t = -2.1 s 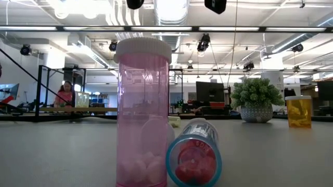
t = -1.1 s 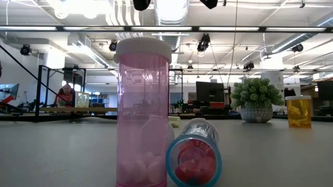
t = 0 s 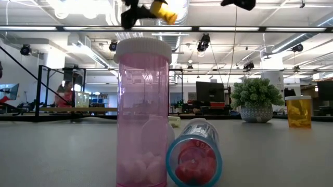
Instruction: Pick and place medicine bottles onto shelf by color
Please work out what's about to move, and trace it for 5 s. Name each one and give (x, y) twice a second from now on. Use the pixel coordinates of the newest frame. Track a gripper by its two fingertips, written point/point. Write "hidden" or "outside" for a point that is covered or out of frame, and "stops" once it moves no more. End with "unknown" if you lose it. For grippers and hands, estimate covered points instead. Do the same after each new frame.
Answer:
amber pill bottle: (163, 12) hidden hidden (106, 91) (109, 94) (108, 96) (108, 98) stops
robot's left gripper: (162, 17)/(166, 5) (122, 61)/(130, 58) (111, 83)/(117, 84) (104, 93)/(110, 94) (106, 93)/(113, 93) (105, 99)/(112, 99) (105, 98)/(112, 98) (102, 96)/(111, 98) (112, 76)/(121, 73) (127, 45)/(133, 34) outside
robot's right gripper: outside/(220, 3) (225, 5)/(231, 15) (223, 10)/(231, 18) (221, 13)/(229, 21) (217, 20)/(225, 27) (217, 20)/(225, 27) (217, 20)/(225, 27) (219, 18)/(227, 25) (219, 15)/(226, 24) (219, 15)/(226, 24) (203, 9)/(210, 18)

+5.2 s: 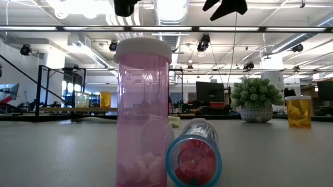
robot's left gripper: outside outside (118, 1)/outside outside outside outside outside outside outside outside outside
robot's right gripper: (203, 9)/(209, 19) (241, 1)/(240, 16) (300, 16)/(304, 28) outside outside outside outside outside outside outside outside

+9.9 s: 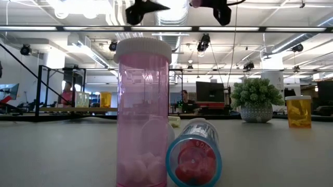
pink pill bottle: (194, 2) (180, 8) (167, 15) (166, 16) (165, 17) (164, 18) hidden hidden (133, 90) (131, 96) (130, 96)
robot's left gripper: (169, 6)/outside (165, 15)/outside (163, 18)/outside (161, 19)/(165, 6) (162, 17)/(164, 9) (162, 24)/(164, 16) (139, 53)/(143, 49) (127, 80)/(131, 79) (127, 92)/(130, 92) (124, 98)/(127, 98) (123, 98)/(126, 99)
robot's right gripper: outside/(189, 0) (179, 2)/(180, 10) (162, 15)/(164, 21) (161, 16)/(163, 21) (161, 15)/(163, 22) (184, 3)/(186, 16) outside/(209, 3) (206, 4)/(210, 13) (206, 7)/(210, 16) (205, 10)/(210, 17) (205, 10)/(210, 17)

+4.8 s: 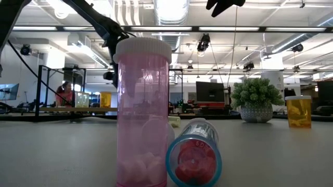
robot's left gripper: (125, 98)/(128, 98) (122, 98)/(125, 99) (122, 98)/(125, 99) (122, 97)/(125, 97) (121, 98)/(124, 98) (121, 98)/(124, 98) (123, 97)/(126, 98) (121, 97)/(127, 98) (122, 98)/(127, 98) (122, 96)/(125, 96) (122, 97)/(119, 98)

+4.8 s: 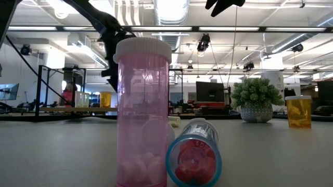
pink pill bottle: (128, 96) (127, 96) (129, 98) (129, 99) hidden hidden (149, 31) (156, 15) hidden hidden hidden
robot's left gripper: (122, 95)/(120, 96) (123, 97)/(119, 98) (126, 99)/(122, 101) (125, 105)/(120, 106) (126, 104)/(122, 106) (138, 80)/(137, 80) (151, 29)/(153, 25) (158, 6)/(160, 0) outside outside outside
robot's right gripper: (204, 9)/(210, 17) (204, 9)/(210, 17) (204, 9)/(210, 17) (204, 9)/(210, 17) (204, 9)/(210, 17) (198, 4)/(204, 13) (183, 1)/(189, 11) (171, 4)/(178, 14) outside outside outside

